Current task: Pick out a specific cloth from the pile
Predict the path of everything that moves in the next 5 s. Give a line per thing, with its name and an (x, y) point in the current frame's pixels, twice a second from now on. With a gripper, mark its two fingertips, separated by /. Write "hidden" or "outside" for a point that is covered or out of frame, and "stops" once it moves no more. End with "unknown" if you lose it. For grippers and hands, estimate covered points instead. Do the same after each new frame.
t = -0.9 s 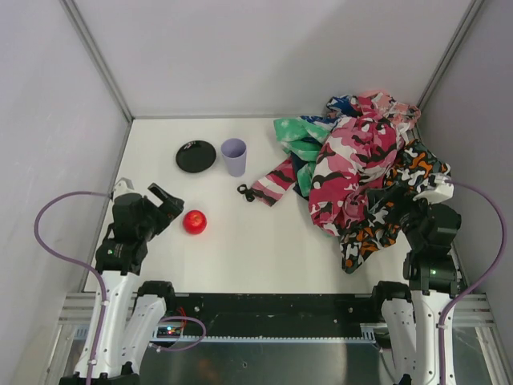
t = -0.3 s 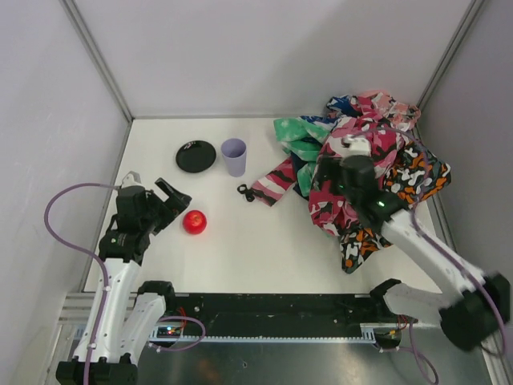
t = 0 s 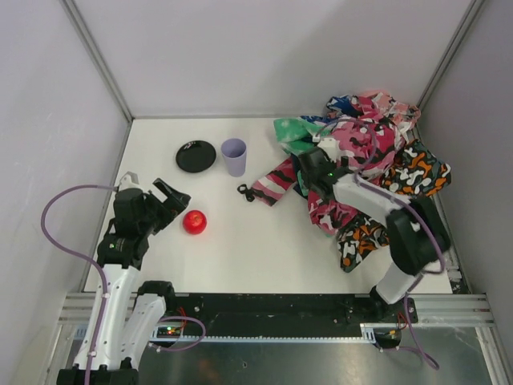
dark blue denim jeans: (314, 172) (317, 171) (321, 174) (323, 175) (324, 176) (330, 178) (336, 180) (332, 150) (210, 160) (248, 175) (292, 181)
pink camouflage cloth: (346, 170) (352, 162) (366, 155) (375, 160) (377, 163) (377, 163) (378, 161) (371, 167) (369, 173) stops
green tie-dye cloth: (303, 147) (307, 144) (326, 134) (341, 134) (345, 136) (345, 135) (345, 134) (346, 138) (342, 149) stops
orange and black camouflage cloth: (390, 205) (393, 197) (393, 192) (393, 198) (393, 201) (393, 201) (394, 201) (401, 194) (392, 212) (389, 221) (390, 222)
blue patterned cloth: (335, 116) (337, 114) (337, 117) (340, 123) (341, 124) (341, 124) (341, 127) (348, 151) (334, 167) (329, 170) (329, 170)
black scissors: (247, 192) (252, 189) (252, 189) (252, 189) (252, 189) hidden (252, 189) (239, 198) (236, 201) hidden (236, 201)
left gripper: (157, 180)/(190, 198) (158, 180)/(191, 198) (170, 173)/(202, 193) (255, 147)/(267, 176) (322, 150)/(323, 175) (339, 160)/(337, 180) (344, 168)/(341, 178) (332, 114)/(329, 121) (174, 56)/(168, 69) (232, 85)/(225, 95) (265, 147)/(260, 154)
right gripper: (298, 157)/(305, 181) (301, 147)/(306, 162) (356, 127)/(359, 137) (396, 126)/(396, 136) (405, 128)/(404, 138) (403, 128)/(403, 138) (398, 130)/(397, 139) (393, 142)/(395, 150) (392, 149)/(396, 157) (395, 136)/(395, 156) (405, 116)/(394, 142)

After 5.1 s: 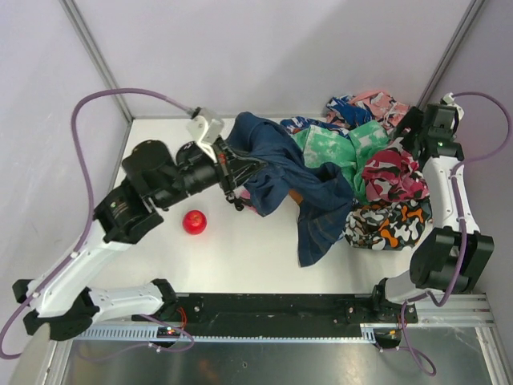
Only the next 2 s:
dark blue denim jeans: (298, 181) (252, 214) (263, 248) (261, 252) (261, 252)
left gripper: (266, 162)/(261, 168) (236, 171)/(231, 177) (270, 220)/(268, 231) (264, 215)/(266, 246) (202, 168)/(222, 187)
right gripper: (407, 111)/(394, 138) (404, 116)/(389, 148) (396, 138)/(382, 168) (397, 151)/(378, 179) (415, 159)/(385, 185)

